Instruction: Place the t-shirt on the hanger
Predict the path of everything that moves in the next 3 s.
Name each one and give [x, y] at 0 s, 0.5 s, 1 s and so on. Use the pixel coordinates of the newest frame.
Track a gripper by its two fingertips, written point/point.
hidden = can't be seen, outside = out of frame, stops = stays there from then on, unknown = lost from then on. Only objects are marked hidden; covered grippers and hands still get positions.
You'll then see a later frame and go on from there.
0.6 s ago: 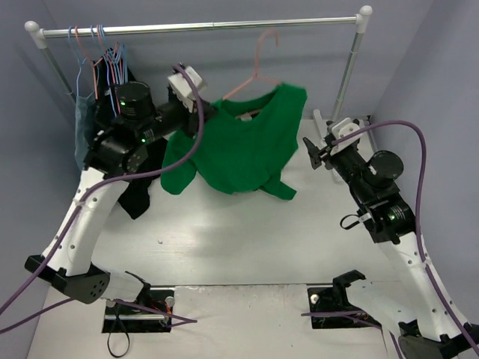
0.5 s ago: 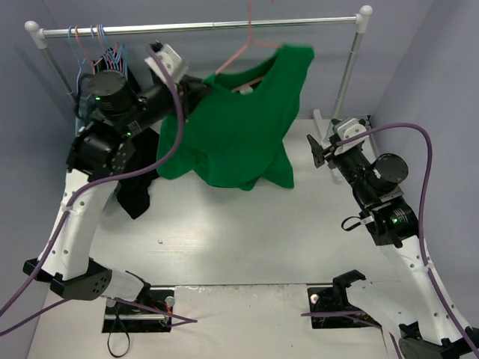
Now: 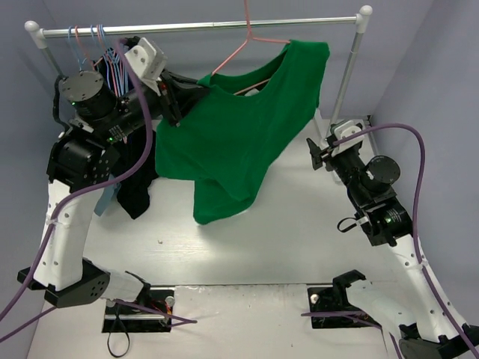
green t-shirt: [238, 127] [220, 146] [204, 147] [207, 147] [205, 143] stops
pink hanger: [249, 58] [214, 61] [201, 65] [203, 73] stops
robot's left gripper: [206, 85]/[209, 88] [189, 85]/[193, 86] [187, 83]/[190, 84] [162, 90]/[194, 96] [136, 154]/[168, 161] [118, 204]/[149, 210] [120, 213]/[150, 219]
robot's right gripper: [309, 138]/[332, 125] [313, 140]/[337, 127] [312, 145]/[335, 132] [310, 157]/[337, 143] [313, 165]/[348, 153] [337, 177]/[373, 177] [335, 184]/[370, 184]

